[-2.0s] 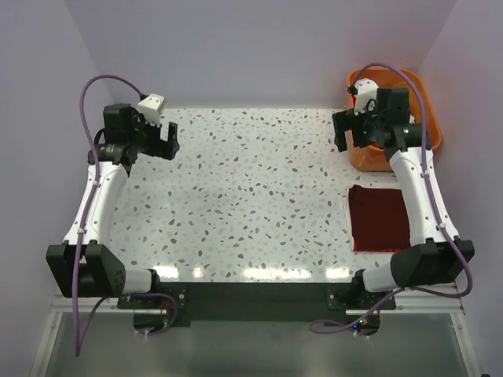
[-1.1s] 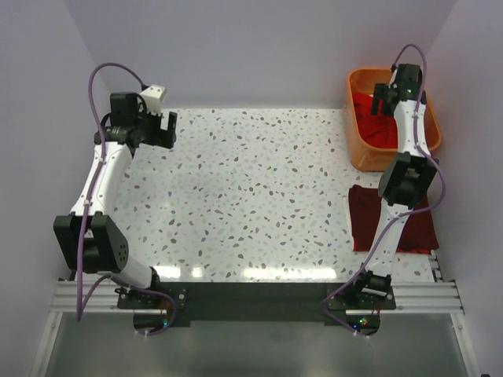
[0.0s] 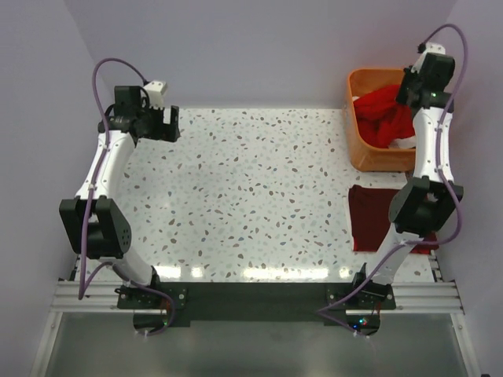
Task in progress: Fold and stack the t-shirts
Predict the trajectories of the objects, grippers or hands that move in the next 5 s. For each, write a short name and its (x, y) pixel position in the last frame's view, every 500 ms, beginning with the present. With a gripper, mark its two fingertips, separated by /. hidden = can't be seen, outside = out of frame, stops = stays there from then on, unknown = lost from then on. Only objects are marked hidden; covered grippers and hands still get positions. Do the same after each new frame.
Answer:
red t-shirt: (385, 115) (388, 80) (299, 44) (244, 172) (242, 175) (242, 175) (242, 174) (244, 171) (239, 163) (231, 166) (235, 172)
robot's left gripper: (153, 130)/(179, 134) (154, 129)/(179, 133) (137, 121)/(162, 119) (146, 133)/(168, 138) (159, 171)/(173, 181) (165, 185)/(178, 194) (172, 188)/(181, 195) (164, 170)/(164, 170) (144, 146)/(144, 146) (130, 137)/(130, 137) (144, 160)/(144, 160)
robot's right gripper: (401, 95)/(402, 95) (403, 28)/(404, 28) outside (289, 112)/(313, 101) (291, 195)/(302, 184) (301, 200)/(301, 199) (303, 187)/(303, 187) (316, 159)/(316, 159) (320, 141)/(320, 141) (316, 141)/(316, 140) (305, 154)/(310, 141)

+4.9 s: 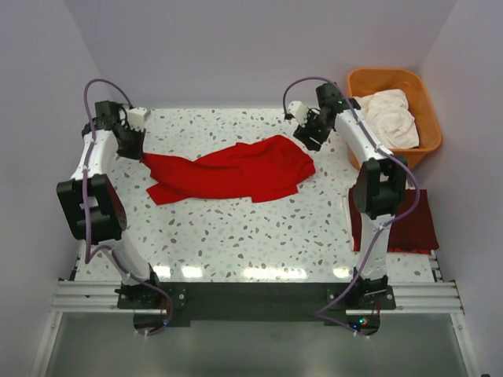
red t-shirt: (235, 172) (235, 173) (235, 173) (235, 173) (235, 173) (235, 173) (234, 173) (234, 167) (231, 132) (237, 123) (229, 101)
robot's left gripper: (143, 157)/(143, 157) (146, 165)/(146, 165) (147, 165)/(147, 165) (147, 166)/(147, 166) (147, 165)/(147, 165) (147, 166)/(147, 166) (146, 165)/(146, 165) (136, 144)/(136, 144) (101, 103)/(101, 103) (95, 82)/(95, 82) (124, 39)/(124, 39)
robot's right gripper: (307, 149)/(313, 136) (280, 194)/(282, 185) (270, 196)/(275, 188) (296, 189)/(304, 184) (290, 194)/(300, 190) (287, 192)/(292, 191) (294, 190)/(294, 190) (315, 125)/(315, 125) (362, 63)/(362, 63) (394, 20)/(394, 20) outside

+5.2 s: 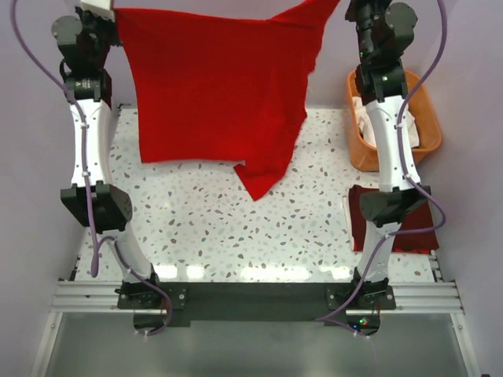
red t-shirt: (222, 90) (256, 86) (236, 135) (234, 156) (239, 180) (239, 180) (239, 180) (240, 180) (239, 182) (237, 192) (237, 194)
robot's left gripper: (112, 7)/(112, 7) (107, 27)/(107, 27) (157, 145)/(157, 145) (153, 186)/(153, 186) (149, 188)/(158, 206) (151, 181)/(161, 187) (143, 209)/(143, 209) (157, 188)/(159, 190) (158, 206)/(158, 206) (151, 208)/(152, 209) (157, 192)/(159, 192)
robot's right gripper: outside outside (319, 124)/(319, 124) (315, 196)/(315, 196) (299, 204)/(303, 192) (303, 183)/(306, 179) (314, 197)/(314, 197) (313, 183)/(313, 183) (314, 194)/(314, 194) (305, 190)/(305, 190) (299, 170)/(299, 170)

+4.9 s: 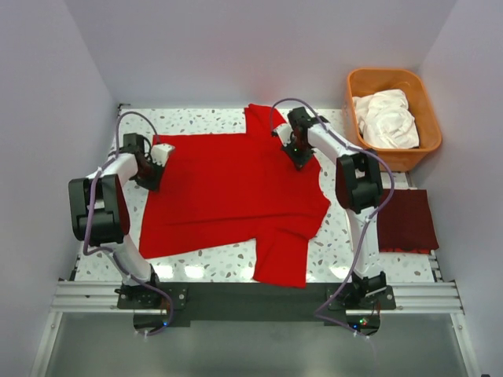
robot's left gripper: (157, 190)/(158, 190) (155, 205)/(157, 206) (148, 139)/(160, 143) (151, 141)/(163, 144) (150, 141)/(162, 144) (151, 144)/(161, 148) (156, 130)/(162, 136) (161, 139)/(165, 145) (165, 142)/(165, 142) (165, 133)/(165, 133) (158, 128)/(158, 128)
robot's right gripper: (298, 169)/(298, 169) (302, 187)/(303, 186) (298, 127)/(308, 123) (288, 134)/(298, 132) (280, 133)/(288, 130) (284, 130)/(284, 130) (284, 130)/(284, 130) (284, 130)/(284, 130) (288, 124)/(288, 124) (289, 115)/(289, 115) (292, 108)/(292, 108)

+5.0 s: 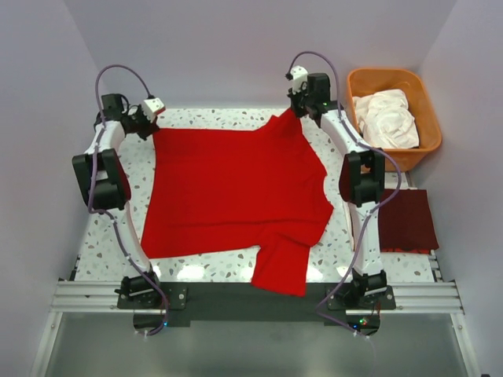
red t-shirt: (237, 193) (237, 195) (237, 206) (237, 212) stops
robot's left gripper: (159, 128)/(159, 128) (154, 136)/(154, 136) (153, 154)/(153, 154) (155, 165)/(155, 165) (154, 165)/(154, 165) (153, 169)/(154, 172) (163, 162)/(165, 171) (203, 150)/(206, 157) (261, 144)/(265, 150) (281, 156)/(285, 163) (282, 165)/(282, 165)
robot's right gripper: (292, 108)/(292, 108) (297, 119)/(297, 119) (301, 135)/(301, 135) (303, 155)/(303, 155) (300, 160)/(300, 160) (298, 184)/(299, 183) (303, 165)/(307, 162) (303, 165)/(306, 163) (309, 160)/(316, 158) stops

